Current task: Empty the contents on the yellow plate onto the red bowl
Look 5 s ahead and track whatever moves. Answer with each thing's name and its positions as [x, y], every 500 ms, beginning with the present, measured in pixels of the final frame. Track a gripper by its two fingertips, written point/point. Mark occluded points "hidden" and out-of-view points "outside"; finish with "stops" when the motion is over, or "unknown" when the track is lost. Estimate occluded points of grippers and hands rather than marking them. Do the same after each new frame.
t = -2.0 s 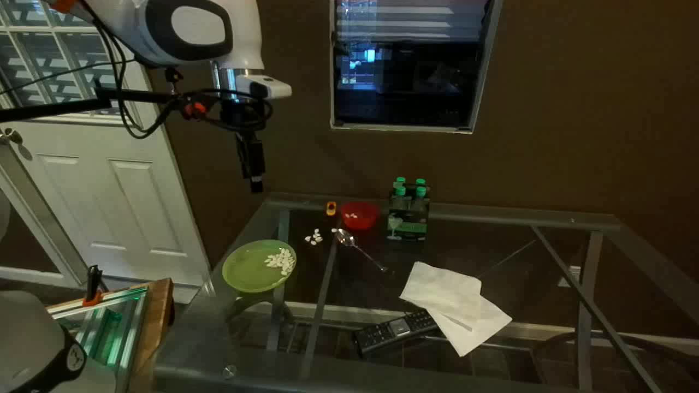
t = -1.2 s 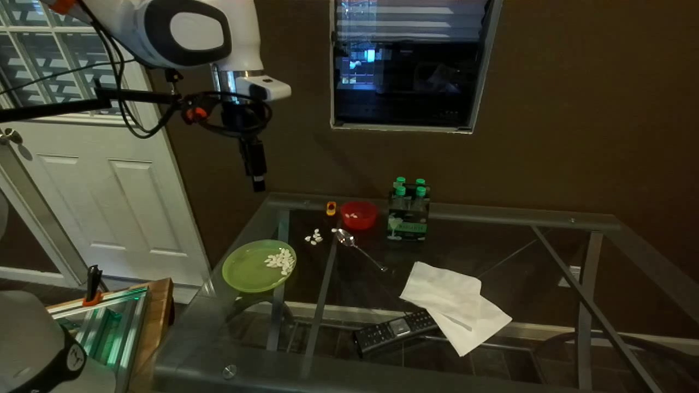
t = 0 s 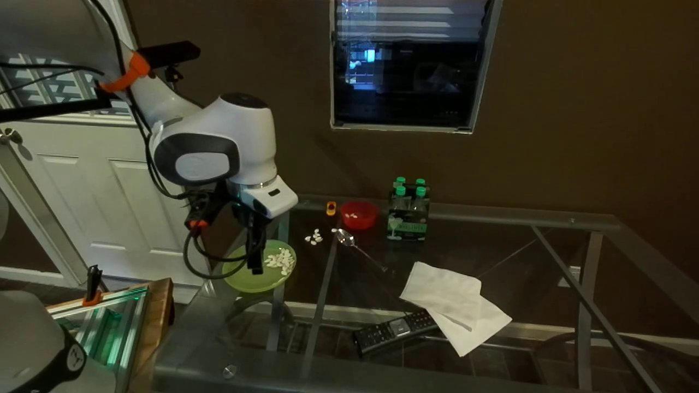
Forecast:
yellow-green plate: [259, 265] [259, 265] [259, 265] [259, 265] [259, 265] [259, 265] [259, 265] [259, 265] [259, 266] [259, 268] [276, 260]
gripper: [259, 272]/[263, 244] [260, 271]/[263, 243] [251, 282]/[251, 252] [244, 301]/[244, 269] [239, 309]/[240, 284] [246, 302]/[247, 293] [247, 299]/[249, 287] [249, 296]/[251, 284] [251, 292]/[251, 290] [251, 294]/[251, 292] [266, 294]/[266, 292]

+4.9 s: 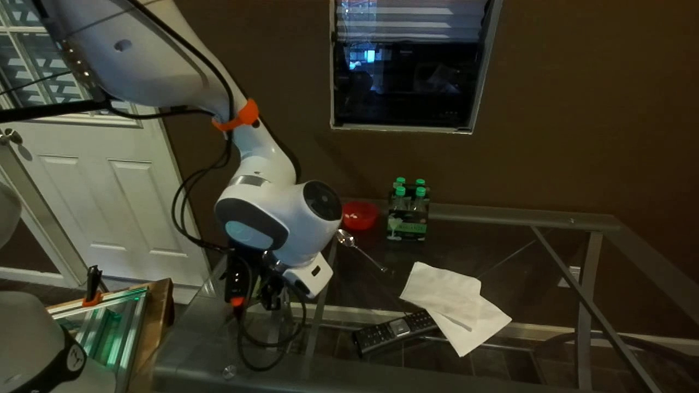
yellow-green plate: [270, 267] [292, 240] [304, 224] [314, 209] [325, 196] [340, 195] [354, 193] [360, 194] [366, 195] stops
pile of small white pieces: hidden [313, 242] [321, 225] [329, 206] [338, 190] [350, 189] [362, 188] [353, 195] [355, 200] stops
gripper: [261, 298]/[261, 296] [288, 269]/[288, 267] [315, 235]/[314, 233] [316, 233]/[316, 232] [333, 211]/[332, 210] [351, 206]/[351, 205] [362, 206]/[362, 205] [368, 204]/[367, 203] [377, 205]/[376, 204] [374, 203]/[374, 202] [374, 200]/[373, 199]

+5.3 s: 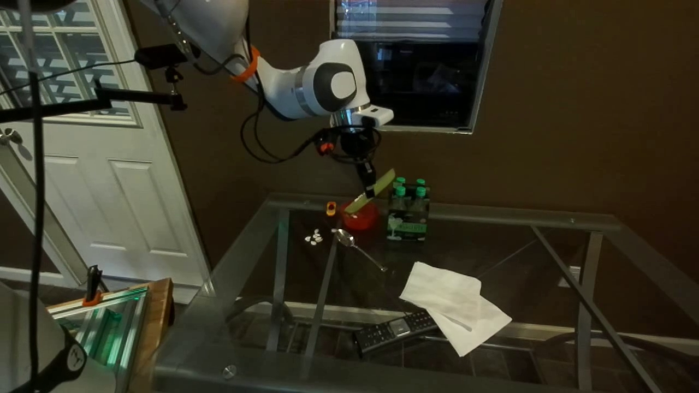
gripper: [372, 196]/[372, 196] [377, 194]/[376, 194] [376, 194]/[375, 193] [375, 194]/[374, 193] [371, 193]/[371, 192] [374, 191]/[373, 191] [371, 189]/[371, 189] [369, 184]/[369, 184] [368, 179]/[367, 179] [362, 175]/[362, 175] [371, 181]/[371, 180]

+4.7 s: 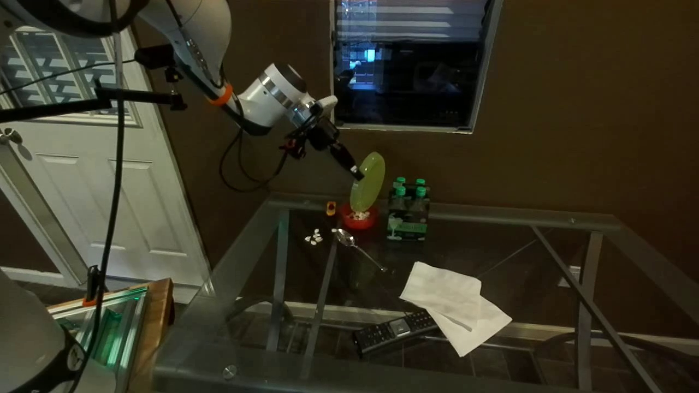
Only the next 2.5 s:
yellow-green plate: [367, 182] [378, 185] [363, 198] [330, 229] [304, 255] [300, 267]
gripper: [363, 177]/[363, 177] [380, 182]/[379, 182] [370, 204]/[370, 204] [341, 240]/[341, 239] [319, 276]/[319, 275] [340, 285]/[332, 277]

